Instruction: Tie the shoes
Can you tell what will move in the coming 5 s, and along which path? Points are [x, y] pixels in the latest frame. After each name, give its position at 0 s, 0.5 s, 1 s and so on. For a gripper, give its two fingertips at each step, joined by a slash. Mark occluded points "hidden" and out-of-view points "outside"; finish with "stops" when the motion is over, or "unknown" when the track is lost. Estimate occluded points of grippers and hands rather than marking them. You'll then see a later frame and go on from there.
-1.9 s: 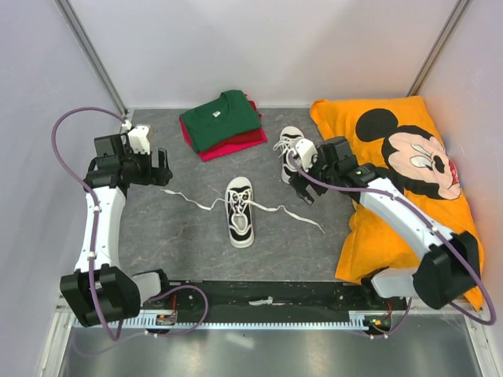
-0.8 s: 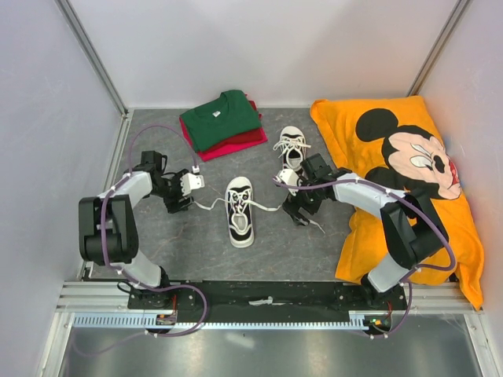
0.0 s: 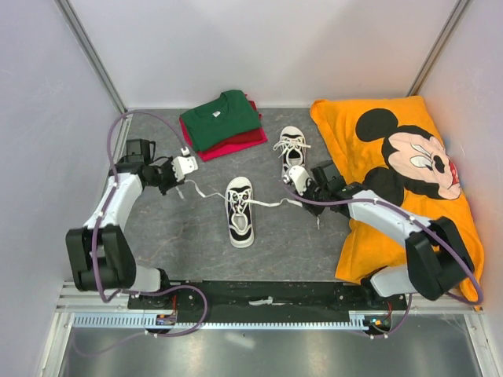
white shoelace: [244, 200] [239, 197] [223, 206] [219, 214] [220, 209] [221, 200] stops
robot's left gripper: [184, 183]/[184, 183] [186, 200]/[186, 200] [198, 235]/[198, 235] [202, 243]/[202, 243] [206, 205]/[206, 205] [206, 159]/[206, 159] [200, 168]/[200, 168] [199, 171]/[199, 171] [197, 172]/[197, 172] [196, 172]/[196, 172] [192, 178]/[192, 178]
robot's right gripper: [303, 207]/[303, 207] [278, 162]/[278, 162] [202, 179]/[202, 179] [188, 218]/[191, 207] [209, 178]/[215, 163] [243, 192]/[247, 185] [228, 204]/[232, 193] [200, 226]/[203, 207] [198, 228]/[202, 207] [200, 223]/[200, 220] [204, 217]/[204, 217]

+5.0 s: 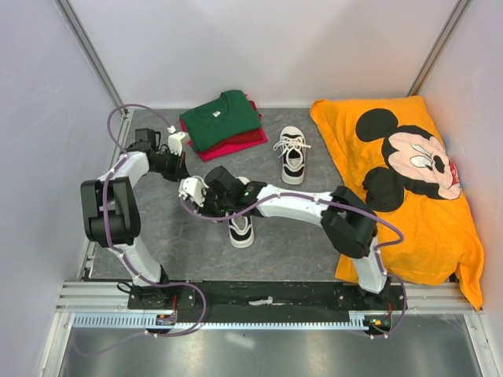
white shoelace: [219, 197] [226, 208] [226, 213] stops
robot's left gripper: [191, 179]/[191, 179] [185, 220]/[185, 220] [204, 182]/[206, 188] [232, 189]/[232, 189] [231, 205]/[231, 205] [232, 200]/[232, 200] [235, 191]/[235, 194] [238, 194]/[237, 197] stops
robot's right gripper: [204, 215]/[204, 215] [236, 205]/[236, 205] [245, 213]/[245, 213] [247, 205]/[247, 205] [246, 208]/[246, 208] [247, 212]/[247, 212] [246, 212]/[246, 212] [247, 208]/[247, 208] stops

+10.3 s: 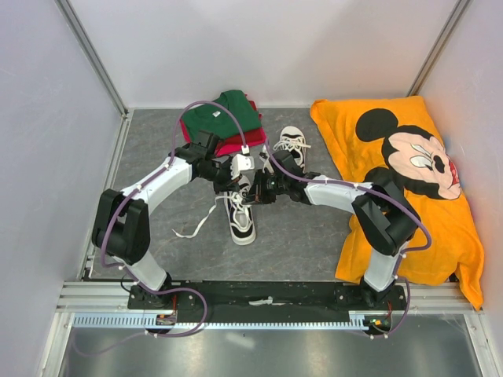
robot's left gripper: [239, 190]/[239, 190] [239, 191]/[239, 191] [239, 192]/[239, 192] [237, 189]/[237, 189] [238, 190]/[238, 190] [238, 195]/[238, 195] [219, 174]/[224, 179] [232, 186]/[233, 187] [237, 189]/[239, 192] [240, 193]/[240, 193] [230, 186]/[233, 191]
robot's right gripper: [243, 202]/[243, 202] [241, 199]/[241, 199] [241, 199]/[241, 199] [241, 200]/[241, 200] [239, 198]/[239, 198] [237, 196]/[237, 196] [237, 194]/[237, 194] [240, 197]/[240, 197] [240, 197]/[240, 197] [240, 197]/[240, 197] [238, 194]/[238, 194]

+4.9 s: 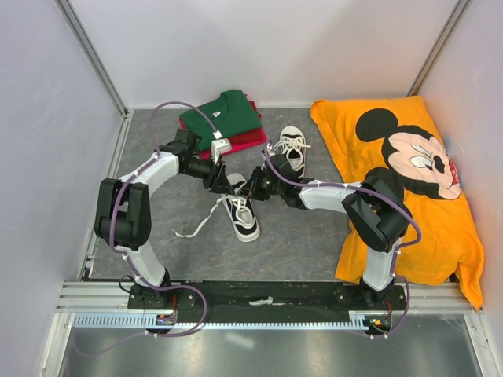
white shoelace: [224, 207] [224, 207] [224, 207] [224, 207] [224, 207] [224, 206] [222, 204] [220, 203] [220, 203] [221, 201] [234, 201]
robot's left gripper: [231, 187]/[234, 192] [227, 176]/[227, 187] [239, 183]/[236, 194] [239, 190]/[239, 191] [235, 190]/[235, 190] [233, 186]/[233, 186] [226, 182]/[226, 182] [223, 180]/[223, 180] [224, 184]/[224, 184] [223, 184]/[223, 184] [208, 186]/[208, 186]
robot's right gripper: [238, 194]/[238, 194] [239, 195]/[239, 195] [239, 194]/[239, 194] [239, 194]/[239, 194] [239, 194]/[239, 194] [236, 193]/[241, 193] [233, 197]/[241, 191] [201, 229]/[202, 205] [199, 239]/[197, 219] [197, 230]/[197, 230] [248, 185]/[248, 185]

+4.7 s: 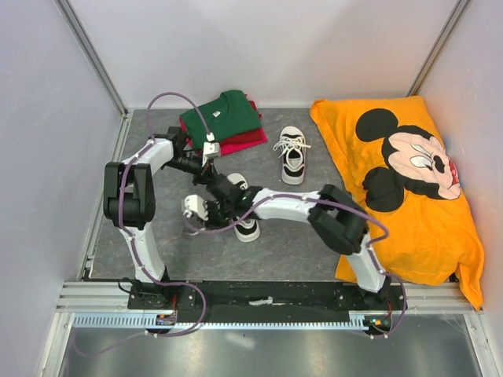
white shoelace: [222, 200] [240, 202] [244, 203] [246, 198] [249, 191] [248, 192] [248, 195] stops
robot's left gripper: [222, 184]/[222, 184] [208, 192]/[208, 192] [224, 197]/[224, 197] [222, 188]/[222, 188] [201, 171]/[201, 171] [188, 171]/[188, 171] [173, 182]/[173, 182] [174, 191]/[174, 191] [177, 184]/[182, 189] [181, 161]/[190, 175] [210, 198]/[214, 209]
robot's right gripper: [207, 228]/[207, 228] [263, 201]/[263, 201] [263, 219]/[263, 219] [273, 207]/[273, 207] [307, 183]/[307, 183] [320, 191]/[320, 191] [327, 203]/[327, 203] [325, 205]/[325, 205] [313, 196]/[328, 188] [310, 175]/[330, 157] [305, 194]/[320, 178]

